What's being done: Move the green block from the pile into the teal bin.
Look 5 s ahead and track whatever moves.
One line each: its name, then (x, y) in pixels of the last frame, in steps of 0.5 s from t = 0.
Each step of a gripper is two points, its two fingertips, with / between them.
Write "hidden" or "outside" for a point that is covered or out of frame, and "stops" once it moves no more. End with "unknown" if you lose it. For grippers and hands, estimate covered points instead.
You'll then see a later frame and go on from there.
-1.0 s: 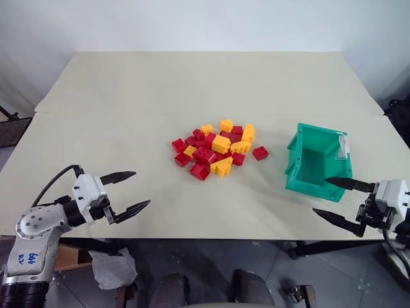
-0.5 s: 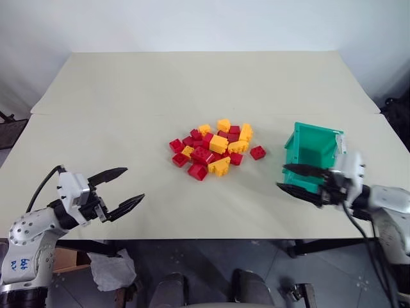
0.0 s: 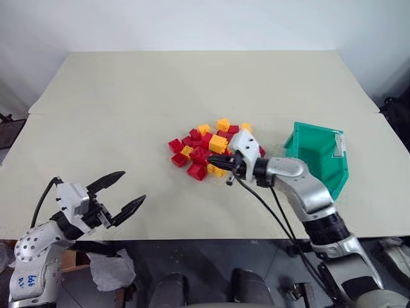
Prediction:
long yellow block: (218, 167) (214, 167) (213, 169) (225, 172) (225, 172) (224, 172) stops
yellow and red block: (215, 143) (213, 126) (215, 123) (215, 123) (215, 123) (214, 123) (214, 123) (213, 123) (212, 123) (211, 123) hidden
sloped red block: (197, 171) (192, 172) (190, 175) (183, 180) (183, 180) (182, 180) stops
small red block: (179, 159) (174, 160) (172, 161) (165, 165) (165, 165) (163, 165) stops
large red block: (201, 155) (195, 153) (188, 158) (181, 164) (181, 164) (180, 164) stops
left gripper: (126, 171)/(146, 195) (134, 165)/(155, 189) (136, 163)/(158, 187) (135, 166)/(157, 189) (135, 165)/(156, 189) (136, 163)/(156, 188) (135, 161)/(157, 186) (137, 159)/(159, 184) (138, 160)/(160, 184) stops
right gripper: (208, 158)/(207, 160) (209, 137)/(209, 139) (193, 151)/(193, 154) (222, 156)/(222, 158) (240, 144)/(237, 155) (234, 138)/(228, 156) (223, 131)/(217, 152) (213, 125)/(206, 150) (207, 140)/(206, 166) (206, 133)/(197, 154) (203, 134)/(195, 155)

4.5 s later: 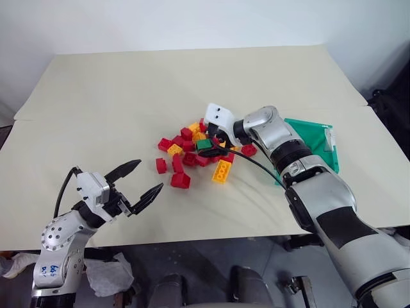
green block: (204, 146) (204, 145) (203, 145) (202, 145) (200, 145) (198, 145) (193, 143) (250, 88) (324, 141) (311, 159) (314, 160)
long yellow block: (222, 171) (221, 171) (221, 171) (220, 171) (219, 171) (219, 171) (219, 171) (225, 172) (224, 171) (227, 171) (230, 172)
yellow and red block: (211, 123) hidden hidden hidden hidden hidden (208, 123) (215, 123) (214, 123) (218, 123) (221, 123)
sloped red block: (180, 180) (180, 181) (180, 181) (179, 181) (178, 181) (178, 181) (178, 181) (183, 180) (183, 180) (186, 179) (188, 179)
small red block: (161, 166) (160, 166) (160, 166) (159, 166) (158, 166) (158, 166) (159, 166) (165, 165) (164, 164) (168, 164) (170, 164)
large red block: (177, 164) (177, 164) (176, 164) (175, 164) (174, 164) (174, 165) (175, 164) (181, 164) (180, 163) (183, 163) (186, 162)
left gripper: (142, 160)/(163, 183) (140, 160)/(163, 182) (139, 159)/(162, 182) (138, 159)/(161, 182) (137, 159)/(161, 182) (136, 160)/(161, 182) (135, 159)/(160, 182) (166, 157)/(184, 188) (199, 158)/(209, 193) (185, 155)/(196, 187) (136, 167)/(153, 193)
right gripper: (206, 133)/(197, 154) (203, 134)/(195, 155) (201, 136)/(193, 157) (200, 136)/(192, 157) (200, 137)/(194, 154) (200, 138)/(196, 152) (197, 135)/(193, 147) (256, 81)/(251, 95) (332, 133)/(323, 144) (342, 116)/(323, 140) (274, 160)/(265, 193)

